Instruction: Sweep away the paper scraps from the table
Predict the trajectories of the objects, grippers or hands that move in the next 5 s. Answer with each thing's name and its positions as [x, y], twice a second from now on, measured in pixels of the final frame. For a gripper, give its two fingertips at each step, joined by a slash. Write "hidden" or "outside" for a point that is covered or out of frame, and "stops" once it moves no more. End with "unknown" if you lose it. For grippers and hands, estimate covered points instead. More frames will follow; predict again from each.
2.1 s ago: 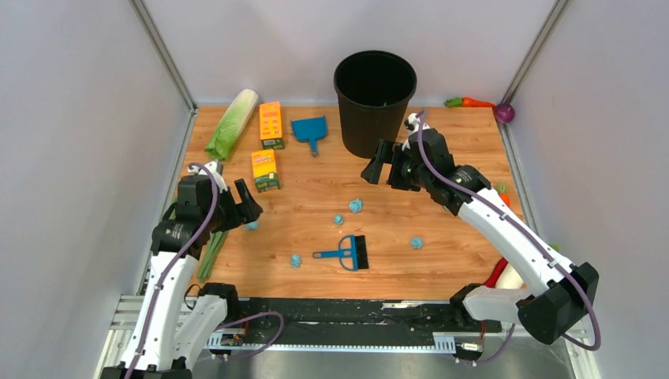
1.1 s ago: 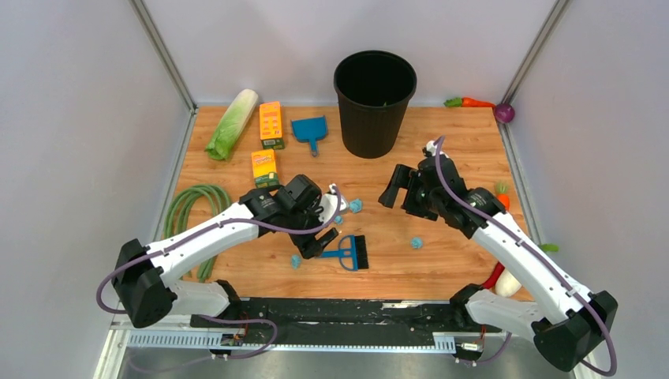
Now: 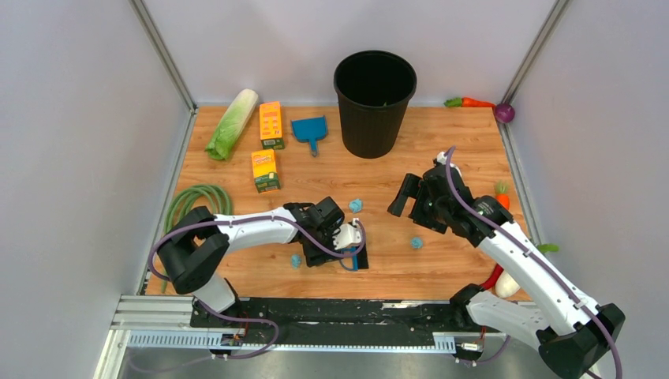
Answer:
blue hand brush: [345, 252] [348, 245] [352, 231] [349, 224] [346, 214] [345, 185] [343, 160] [343, 151] stops
robot's left gripper: [316, 247]/[319, 265] [319, 254]/[320, 256] [321, 238]/[322, 240] [323, 233]/[324, 235] [315, 228]/[319, 238] [299, 173]/[318, 187] [300, 163]/[310, 165] [312, 153]/[317, 153] [313, 155]/[316, 154] [310, 161]/[314, 161] [312, 162]/[312, 162]
robot's right gripper: [389, 210]/[418, 221] [388, 212]/[418, 223] [366, 211]/[392, 217] [346, 225]/[365, 227] [347, 220]/[348, 220] [349, 188]/[350, 189] [347, 161]/[347, 161] stops

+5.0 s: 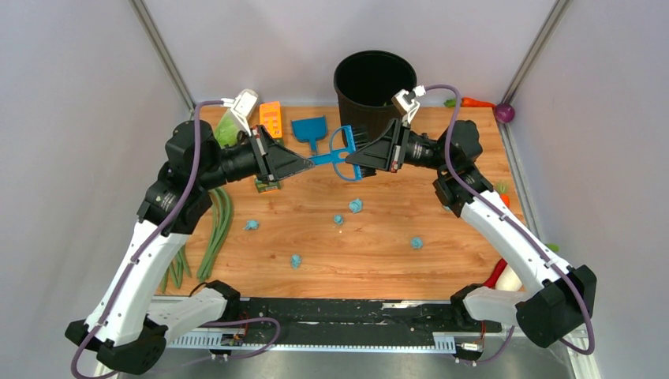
blue hand brush: [344, 154] [302, 143] [253, 155] [242, 164] [251, 164] [262, 164] [261, 162] [259, 160] [257, 158] [248, 155] [248, 156]
blue dustpan: [309, 133] [309, 133] [309, 133] [309, 133] [309, 133] hidden hidden [309, 133] [309, 133] [308, 136] [312, 149]
robot's left gripper: [312, 162]/[312, 162] [288, 151]/[288, 151] [233, 168]/[233, 168] [231, 176]/[231, 176] [242, 172]/[242, 172] [253, 170]/[253, 170] [252, 168]/[252, 168] [247, 168]/[247, 168] [246, 166]/[246, 166] [237, 165]/[237, 165] [238, 166]/[238, 166]
robot's right gripper: [346, 158]/[346, 158] [340, 130]/[351, 135] [306, 143]/[334, 145] [308, 153]/[333, 151] [302, 153]/[325, 150] [299, 145]/[319, 143] [303, 144]/[321, 143] [307, 147]/[322, 146] [311, 147]/[319, 147] [313, 149]/[317, 148] [320, 160]/[324, 159]

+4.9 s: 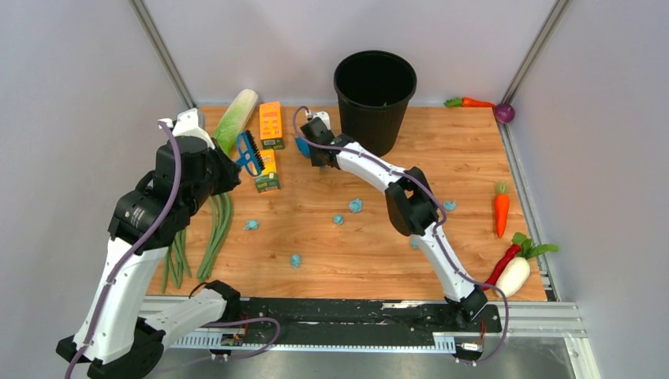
blue hand brush: [247, 155] [257, 164] [260, 171] [260, 186] [261, 216] [250, 228] [243, 223] [249, 226] [262, 231] [276, 234] [289, 238]
blue dustpan: [311, 148] [314, 157] [334, 175] [354, 210] [351, 257] [350, 283] [344, 279] [340, 279] [331, 280] [322, 274] [318, 270]
blue paper scrap: [252, 225] [252, 225] [252, 225] [252, 225] [252, 225] hidden [252, 225] [259, 226] [273, 230] [288, 236] [301, 242]
robot's left gripper: [237, 166]/[237, 166] [247, 174]/[247, 174] [251, 178]/[251, 178] [252, 187]/[252, 187] [258, 223]/[258, 223] [241, 221]/[241, 221] [238, 215]/[238, 215] [256, 223]/[256, 223] [269, 228]/[269, 228] [282, 233]/[282, 233] [290, 236]/[290, 236]
robot's right gripper: [319, 159]/[323, 158] [322, 172]/[326, 171] [355, 186]/[360, 184] [373, 227]/[378, 224] [374, 279]/[377, 275] [370, 288]/[373, 283] [364, 285]/[367, 281] [366, 285]/[369, 281] [354, 289]/[356, 284] [344, 285]/[347, 281] [341, 283]/[344, 278]

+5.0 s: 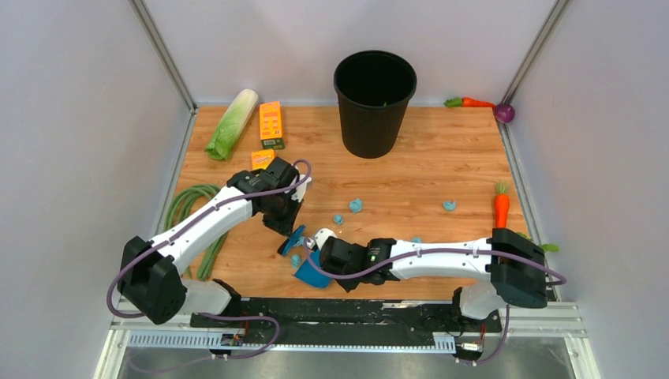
blue hand brush: [290, 238] [298, 244] [301, 246] [304, 252] [301, 236] [290, 209] [275, 192] [261, 190] [266, 202] [270, 201] [277, 205]
blue dustpan: [318, 270] [315, 271] [314, 270] [313, 266] [312, 253] [310, 236] [313, 203] [332, 158] [342, 116] [351, 90] [369, 74]
blue paper scrap: [301, 242] [309, 254] [311, 259] [317, 269] [316, 260] [316, 242] [317, 209] [335, 162] [345, 121] [353, 97] [371, 80]
blue paper scrap: [296, 261] [300, 263] [306, 264] [313, 272] [313, 263] [311, 246] [313, 212] [331, 165] [341, 123] [348, 99] [367, 81]
robot's left gripper: [290, 236]/[290, 236] [293, 241]/[293, 241] [294, 243]/[294, 243] [294, 247]/[294, 247] [291, 229]/[291, 229] [278, 205]/[278, 205] [264, 192]/[264, 192] [250, 195]/[250, 195] [256, 206]/[256, 206] [259, 205]/[259, 205] [265, 208]/[265, 208]
robot's right gripper: [340, 283]/[343, 279] [339, 283]/[342, 279] [338, 282]/[342, 278] [338, 279]/[341, 275] [336, 270]/[340, 266] [333, 257]/[337, 254] [333, 225]/[338, 222] [349, 180]/[354, 178] [358, 139]/[363, 138] [365, 115]/[370, 114] [382, 98]/[388, 97]

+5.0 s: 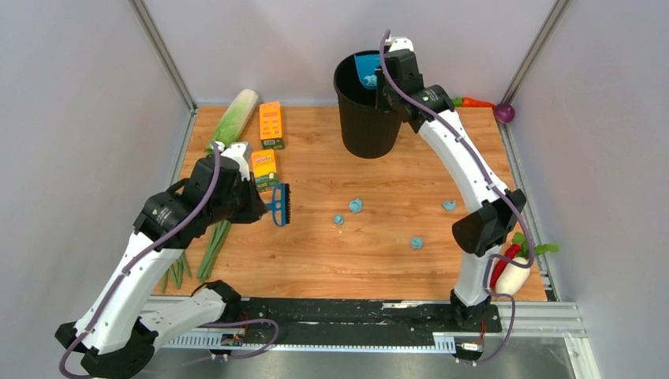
blue hand brush: [277, 205] [280, 210] [278, 210] [275, 211] [275, 211] [275, 211] [277, 192] [278, 182] [286, 181] [296, 186] [301, 199]
blue dustpan: [370, 73] [364, 71] [363, 73] [368, 67] [374, 65] [383, 58] [382, 48] [387, 63] [403, 121] [377, 204] [368, 233]
robot's left gripper: [265, 209]/[265, 209] [268, 214]/[268, 214] [264, 214]/[264, 214] [261, 217]/[261, 217] [261, 217]/[261, 217] [261, 217]/[261, 217] [263, 202]/[263, 202] [264, 190]/[264, 190] [274, 187]/[274, 187] [286, 187]/[286, 187] [294, 203]/[294, 203]
robot's right gripper: [383, 97]/[388, 97] [372, 90]/[377, 91] [368, 95]/[372, 97] [372, 83]/[374, 86] [377, 81]/[379, 85] [386, 73]/[385, 78] [386, 64]/[384, 69] [390, 85]/[390, 88] [409, 142]/[412, 143] [391, 221]/[396, 220] [388, 248]/[392, 246]

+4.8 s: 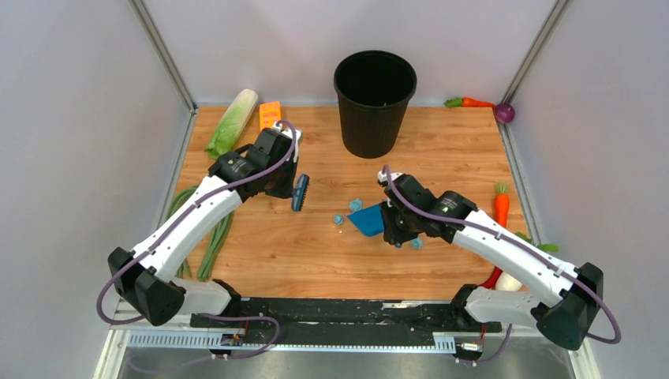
blue hand brush: [299, 192] [303, 206] [320, 209] [330, 216] [337, 225] [340, 223] [337, 206] [328, 186] [312, 175] [299, 172] [301, 179]
blue dustpan: [371, 222] [365, 244] [355, 242] [352, 240] [351, 238] [352, 229] [354, 213] [353, 197] [347, 175] [343, 146] [345, 112]
blue paper scrap: [339, 220] [339, 220] [339, 220] [342, 226] [347, 235] [350, 232] [350, 216] [348, 199] [345, 182] [345, 157] [348, 124]
robot's left gripper: [291, 192]/[291, 192] [299, 203]/[299, 203] [323, 207]/[323, 207] [334, 221]/[334, 221] [333, 227]/[333, 227] [331, 219]/[331, 219] [327, 200]/[327, 200] [315, 188]/[315, 188] [287, 171]/[287, 171] [285, 179]/[285, 179] [282, 185]/[282, 185]
robot's right gripper: [387, 238]/[391, 237] [380, 256]/[385, 253] [371, 256]/[375, 253] [369, 256]/[373, 253] [370, 255]/[374, 252] [368, 249]/[372, 246] [367, 234]/[371, 232] [362, 223]/[367, 221] [359, 202]/[364, 200] [351, 173]/[356, 171] [355, 140]/[360, 138]

